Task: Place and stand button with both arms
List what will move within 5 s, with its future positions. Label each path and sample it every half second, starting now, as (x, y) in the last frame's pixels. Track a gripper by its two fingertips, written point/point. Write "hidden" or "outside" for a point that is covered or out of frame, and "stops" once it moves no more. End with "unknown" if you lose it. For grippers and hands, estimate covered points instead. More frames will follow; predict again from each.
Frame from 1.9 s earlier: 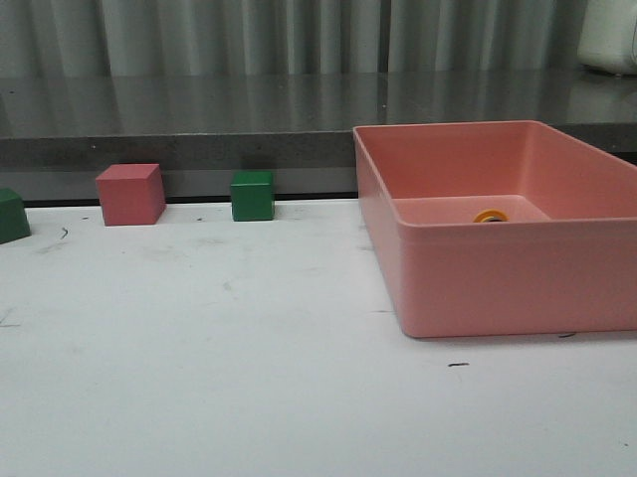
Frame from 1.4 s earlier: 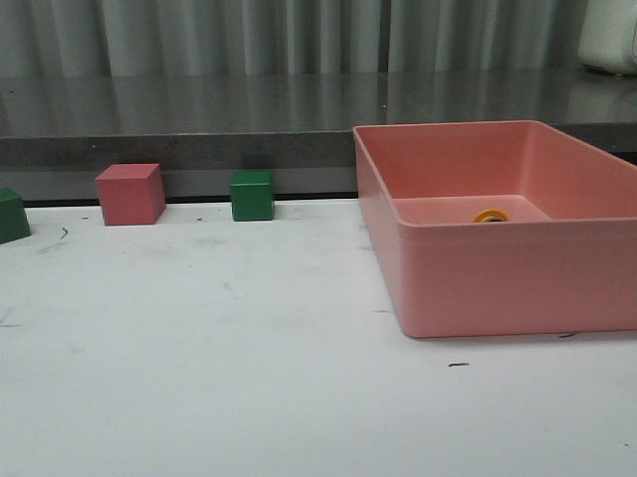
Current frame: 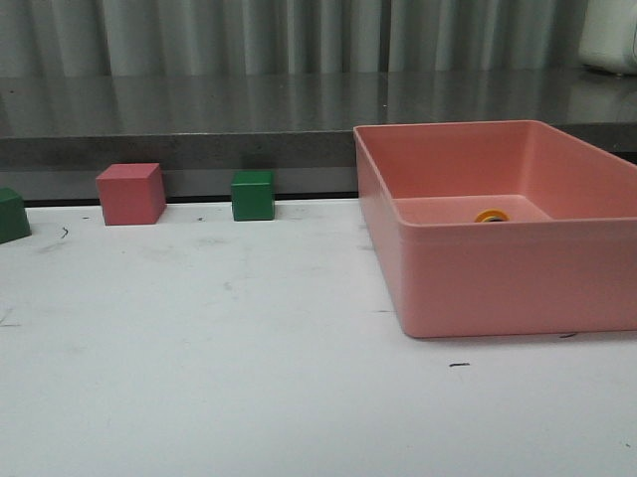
yellow-capped push button: (503, 241) (503, 241) (503, 241) (503, 241) (503, 241) hidden hidden (359, 68) (206, 115) (211, 265) (210, 272)
robot's right gripper: outside outside (612, 27)/outside (492, 161)/(564, 170) (464, 228)/(530, 236) (467, 255)/(519, 261) (469, 180)/(507, 184) (345, 56)/(386, 66) (153, 141)/(205, 152) (183, 286)/(229, 288) (180, 290)/(226, 292)

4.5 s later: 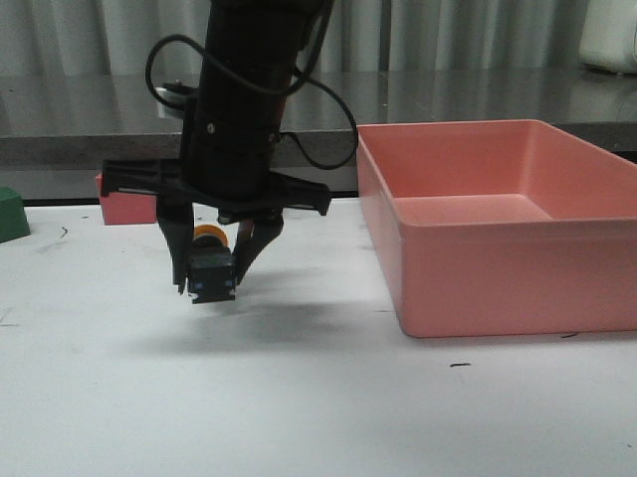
yellow-capped push button: (211, 264) (210, 272) (210, 281) (213, 292) (218, 297) stops
robot's right gripper: (183, 281)/(229, 283) (180, 290)/(226, 292) (185, 309)/(230, 310) (180, 313)/(238, 314) (209, 273)/(235, 271) (206, 207)/(206, 207) (211, 51)/(211, 51) (544, 2)/(544, 2) outside outside outside

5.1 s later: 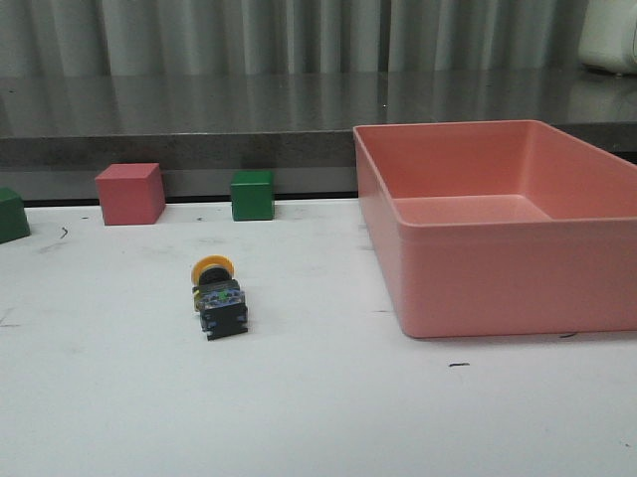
yellow-capped push button: (219, 297) (219, 297) (219, 297) (219, 297) (219, 297) (219, 297) (212, 281) (204, 192) (140, 161) (128, 189) (139, 242)
robot's left gripper: outside outside (86, 191)/(153, 177) (156, 258)/(218, 246) (184, 294)/(243, 283) (191, 313)/(248, 304) (207, 296)/(243, 290) (198, 190)/(233, 188) (129, 150)/(165, 150) (124, 172)/(156, 178) (152, 232)/(180, 245)

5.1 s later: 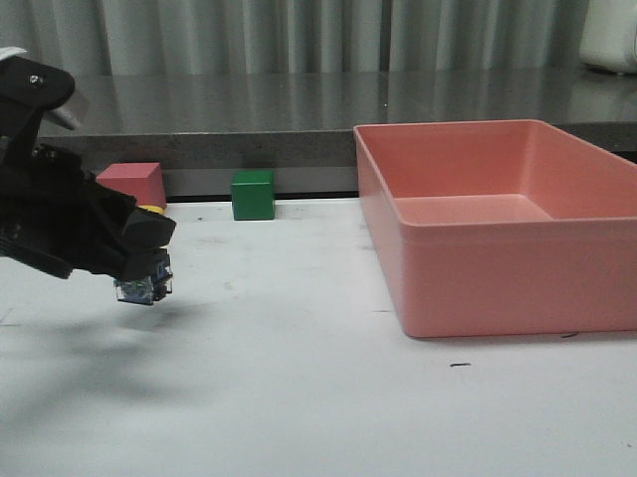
yellow-capped push button: (142, 255) (145, 265) (148, 274) (149, 280) stops
robot's left gripper: (154, 241)/(182, 255) (156, 254)/(183, 268) (158, 269)/(184, 285) (150, 260)/(193, 284) (114, 186)/(157, 208) (35, 77)/(42, 79) outside stops

